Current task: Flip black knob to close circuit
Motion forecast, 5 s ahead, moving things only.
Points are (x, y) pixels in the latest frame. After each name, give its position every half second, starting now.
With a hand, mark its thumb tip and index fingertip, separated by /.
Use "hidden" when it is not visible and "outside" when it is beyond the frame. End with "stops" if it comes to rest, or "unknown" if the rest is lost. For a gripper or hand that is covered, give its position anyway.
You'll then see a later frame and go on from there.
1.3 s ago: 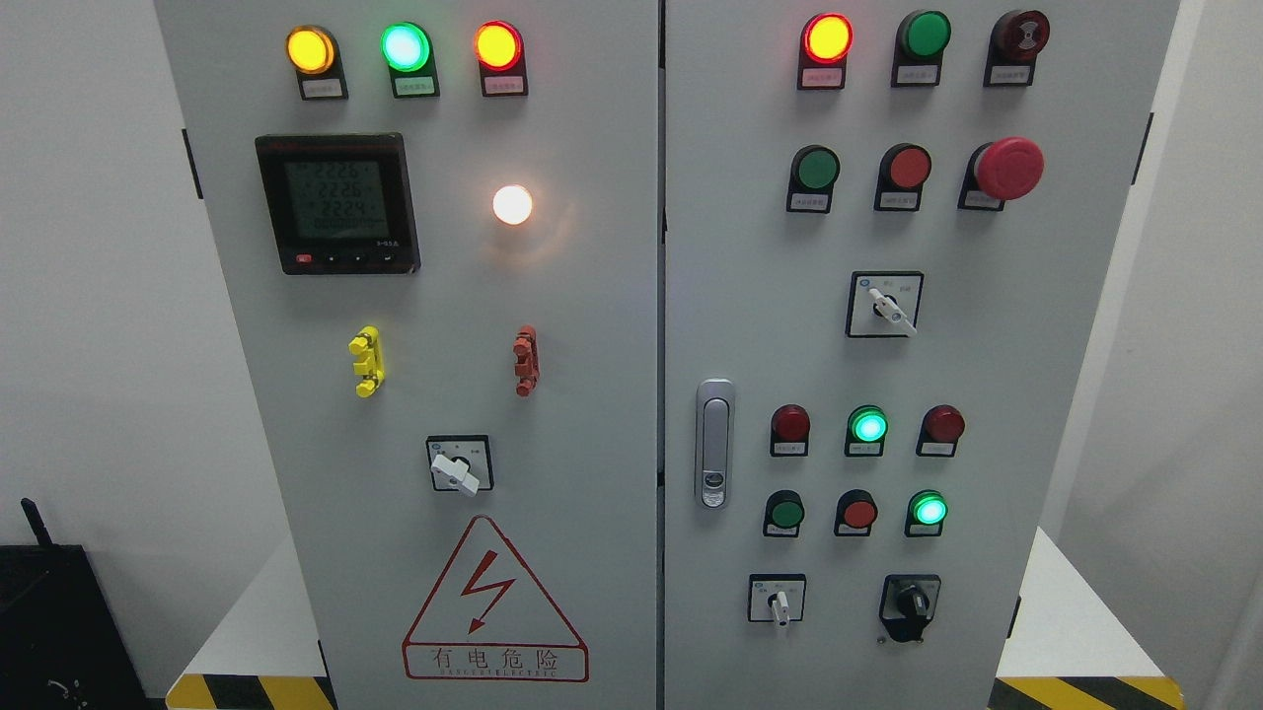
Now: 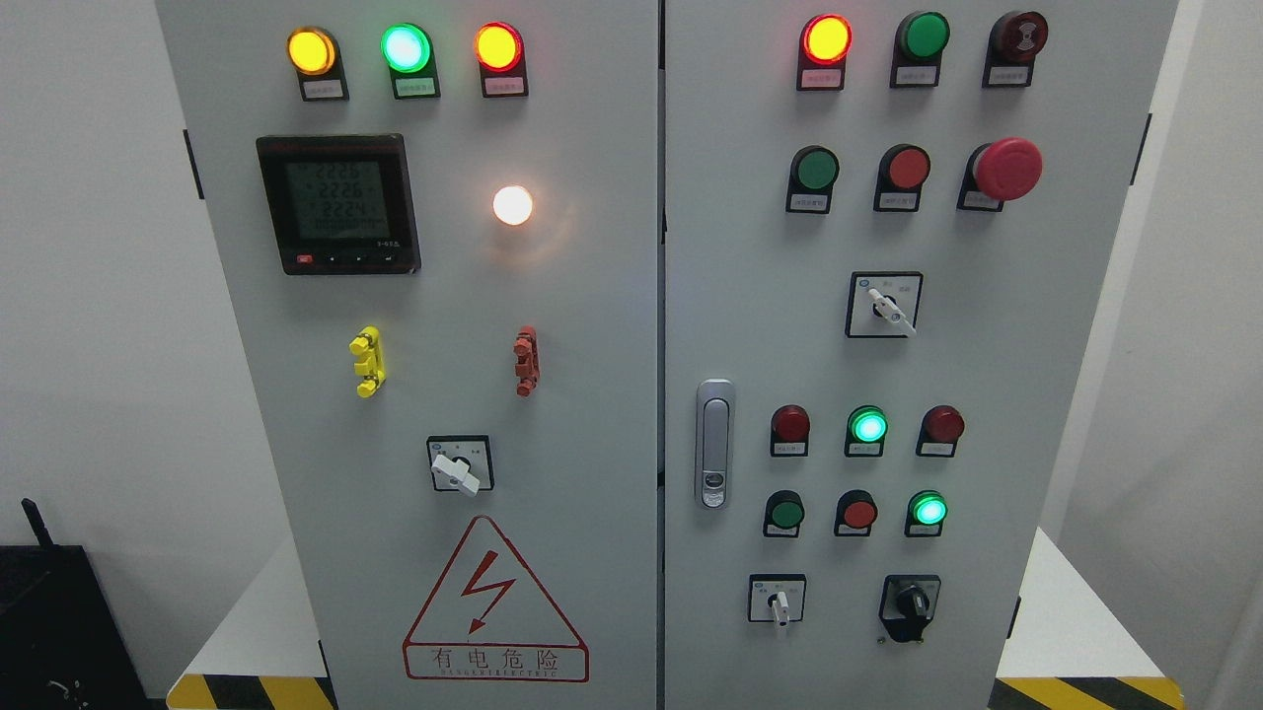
right robot hand: outside outside outside (931, 704)/(1001, 690) (915, 698)/(993, 677) (885, 699)/(966, 677) (868, 686)/(945, 669) (877, 669)/(953, 655) (886, 654)/(961, 643) (890, 643)/(965, 633) (893, 635)/(968, 625)

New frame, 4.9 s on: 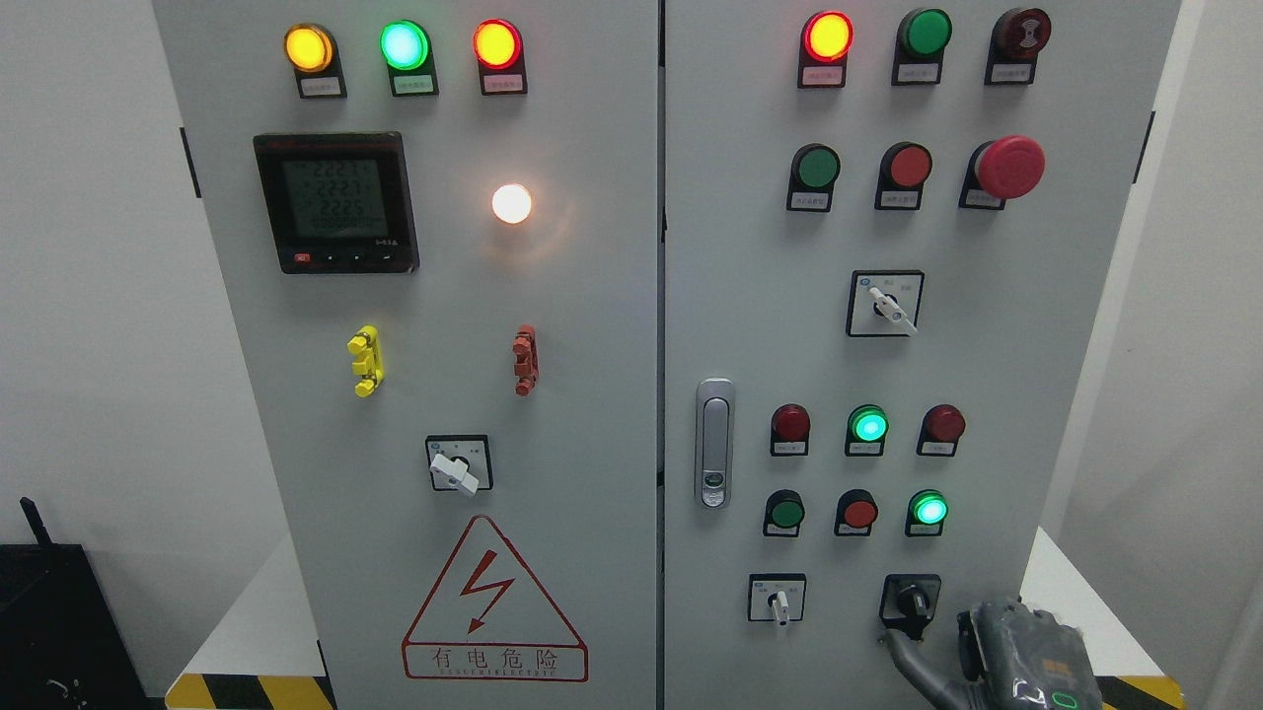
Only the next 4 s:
right robot hand: (892, 635)/(967, 625) (897, 633)/(972, 625) (901, 633)/(976, 626) (908, 634)/(983, 627) (913, 634)/(989, 626) (917, 632)/(994, 624) (918, 633)/(996, 623) (900, 646)/(980, 633) (894, 663)/(959, 670)

